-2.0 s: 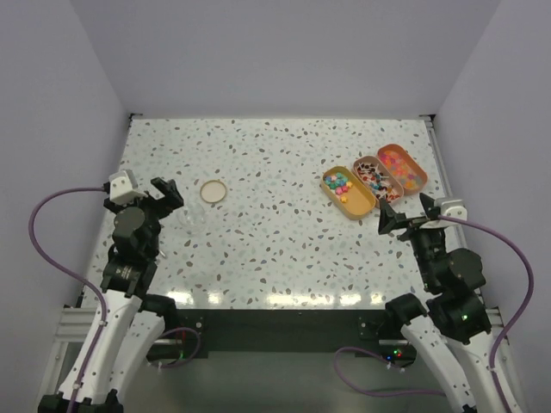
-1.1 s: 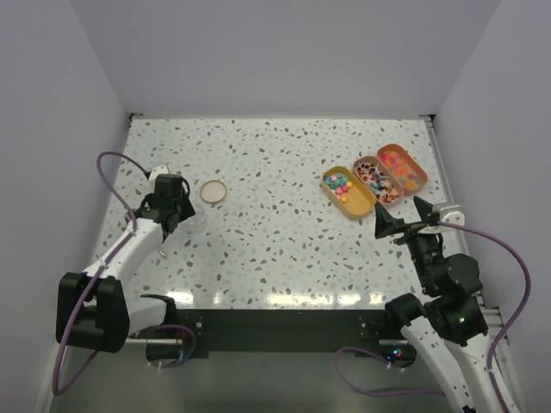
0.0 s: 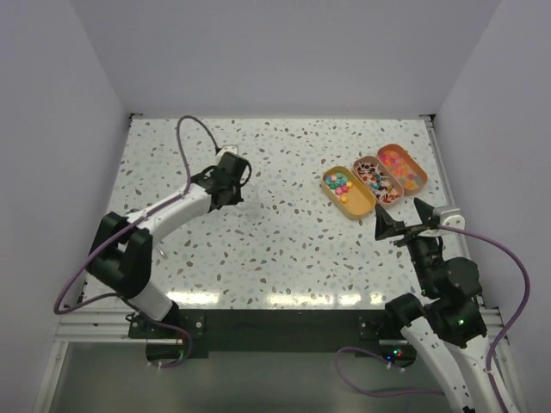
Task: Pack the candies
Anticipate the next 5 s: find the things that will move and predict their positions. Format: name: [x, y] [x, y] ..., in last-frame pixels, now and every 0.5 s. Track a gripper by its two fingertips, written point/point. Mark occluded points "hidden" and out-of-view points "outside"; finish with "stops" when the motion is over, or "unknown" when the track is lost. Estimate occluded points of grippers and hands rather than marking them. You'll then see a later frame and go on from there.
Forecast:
clear plastic cup: [246, 199] [275, 199] [277, 196] [277, 196] [277, 196] [277, 196] [277, 196] [277, 196] [277, 196] [277, 196] hidden
metal scoop: [146, 232] [146, 232] [146, 232] [146, 232] [146, 232] [145, 231] [142, 226] [156, 217] [217, 193] [256, 196] [261, 198]
robot's left gripper: [232, 197]/[232, 197] [266, 193]/[267, 193] [248, 188]/[270, 190] [139, 204]/[159, 190] [117, 233]/[128, 222] [123, 236]/[132, 228] [132, 230]/[132, 230] [138, 219]/[138, 219] [210, 194]/[210, 194] [244, 193]/[244, 193] [248, 195]/[248, 195]
robot's right gripper: [377, 203]/[412, 196] [378, 203]/[414, 196] [378, 203]/[415, 196] [377, 204]/[414, 197] [371, 207]/[406, 198] [359, 208]/[393, 197] [357, 208]/[391, 196] [340, 213]/[370, 197] [284, 216]/[306, 200] [261, 222]/[279, 210] [261, 216]/[272, 211]

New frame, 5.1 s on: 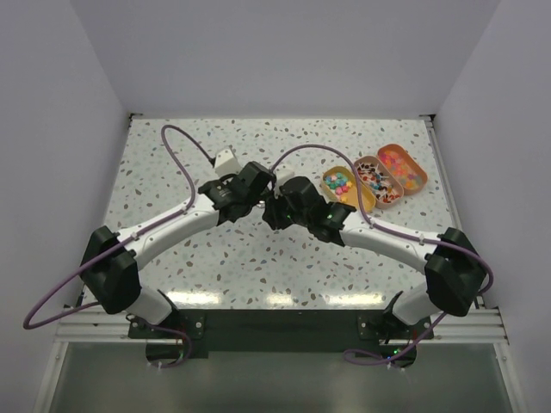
metal scoop: [262, 199] [264, 199] [265, 208] [265, 216] stops
robot's left gripper: [249, 195]/[249, 195] [234, 192]/[254, 183] [242, 189]/[258, 190] [242, 200]/[255, 202] [250, 204]/[251, 204] stops
robot's right gripper: [264, 216]/[270, 213] [278, 220]/[280, 218] [281, 231]/[283, 229] [283, 236]/[285, 234] [282, 234]/[283, 232] [280, 235]/[287, 226] [285, 231]/[292, 222] [287, 230]/[289, 228] [290, 228]/[291, 227] [289, 229]/[294, 223] [286, 232]/[293, 223]

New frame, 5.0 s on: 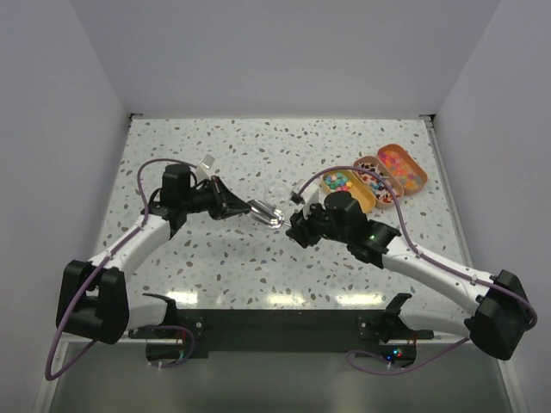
metal scoop: [268, 215] [273, 212] [278, 209] [318, 203] [357, 198] [354, 201] [345, 195] [342, 202] [339, 211] [334, 205] [316, 214]
yellow oval tray: [348, 193] [348, 193] [348, 193] [348, 193] [347, 193] [344, 191] [340, 186] [338, 195] [336, 206] stops
portion of colourful star candies: [338, 185] [338, 185] [338, 185] [338, 185] [338, 185] [336, 182] [331, 176] [331, 183] [331, 193] stops
robot's left gripper: [250, 208]/[250, 207] [250, 207]/[250, 206] [240, 208]/[251, 200] [206, 177]/[232, 174] [194, 186]/[222, 185] [196, 186]/[224, 185] [196, 186]/[224, 185] [199, 187]/[226, 187] [213, 189]/[239, 192] [215, 187]/[241, 191] [208, 184]/[234, 188]
robot's right gripper: [286, 232]/[293, 223] [284, 226]/[285, 224] [292, 224]/[293, 223] [346, 199]/[348, 198] [370, 208]/[372, 207] [365, 211]/[367, 209] [359, 209]/[361, 208] [360, 218]/[361, 217] [358, 223]/[359, 222] [345, 225]/[347, 224] [317, 228]/[318, 227]

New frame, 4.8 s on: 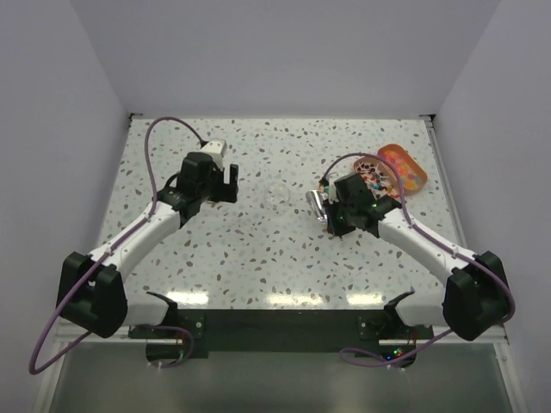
metal scoop: [319, 210] [312, 219] [310, 224] [315, 224] [315, 224] [315, 224] [315, 224] [315, 224] [312, 223] [313, 222] [299, 220]
yellow oval tray: [337, 206] [339, 205] [339, 205] [339, 205] [341, 197] [295, 208] [268, 248] stops
portion of colourful star candies: [332, 194] [334, 194] [334, 194] [334, 194] [337, 187] [283, 199] [256, 245] stops
robot's left gripper: [210, 185]/[237, 189] [205, 183]/[232, 186] [204, 182]/[231, 185] [202, 181]/[230, 184] [202, 180]/[230, 183] [206, 184]/[233, 186] [205, 215]/[231, 216] [209, 224]/[234, 224] [212, 226]/[236, 226] [213, 226]/[237, 226] [231, 199]/[253, 198]
robot's right gripper: [329, 229]/[331, 229] [316, 239]/[318, 239] [315, 225]/[329, 222] [349, 210]/[360, 210] [358, 204]/[358, 204] [308, 211]/[308, 211] [285, 241]/[285, 241] [291, 236]/[299, 226] [319, 239]/[330, 235] [319, 243]/[321, 242] [308, 238]/[309, 237]

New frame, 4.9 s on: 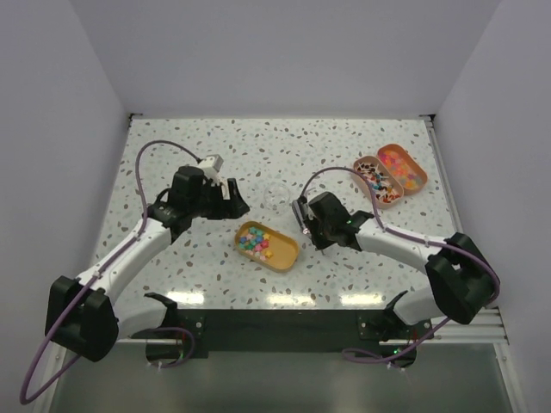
metal scoop: [304, 220] [284, 219] [279, 218] [278, 220] [280, 228] [287, 242] [292, 252] [290, 253] [284, 253] [274, 252] [264, 248]
robot's left gripper: [226, 208]/[249, 208] [245, 196]/[266, 196] [253, 204]/[268, 204] [250, 210]/[263, 210] [231, 211]/[251, 211] [228, 223]/[242, 225] [230, 232]/[241, 233] [234, 233]/[241, 234] [237, 237]/[239, 238] stops
robot's right gripper: [314, 241]/[315, 240] [300, 237]/[301, 236] [296, 234]/[297, 233] [293, 229]/[294, 228] [296, 235]/[297, 234] [303, 245]/[303, 244] [310, 250]/[310, 248] [303, 250]/[304, 249] [300, 251]/[300, 249] [289, 251]/[289, 249] [278, 249]/[278, 248]

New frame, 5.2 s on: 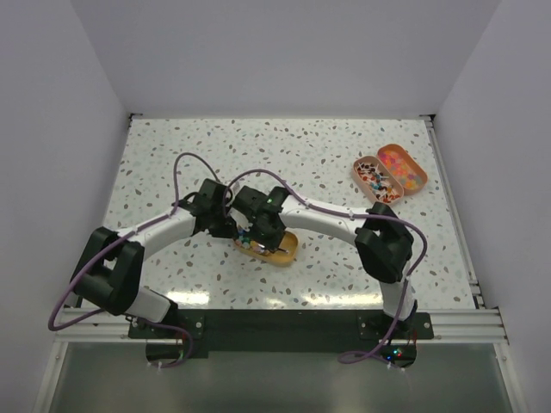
metal scoop: [259, 245] [255, 239] [256, 233] [267, 219] [283, 196] [286, 191] [287, 190] hidden hidden hidden hidden
portion of colourful star candies: [250, 241] [248, 236] [252, 231] [263, 217] [279, 195] hidden [277, 196] [277, 198] hidden hidden [277, 200]
robot's left gripper: [237, 236]/[239, 237] [232, 233]/[235, 233] [227, 219]/[236, 219] [204, 205]/[227, 204] [179, 198]/[209, 195] [175, 199]/[206, 195] [175, 199]/[206, 195] [174, 199]/[205, 195] [174, 199]/[205, 195] [176, 200]/[207, 197] [197, 196]/[225, 198]
robot's right gripper: [273, 249]/[274, 248] [271, 248]/[272, 247] [277, 242]/[277, 241] [285, 236]/[285, 234] [305, 205]/[306, 204] [313, 202]/[314, 201] [312, 200]/[313, 199] [309, 201]/[309, 199] [307, 198]/[307, 197] [306, 199]/[307, 197] [303, 217]/[303, 215]

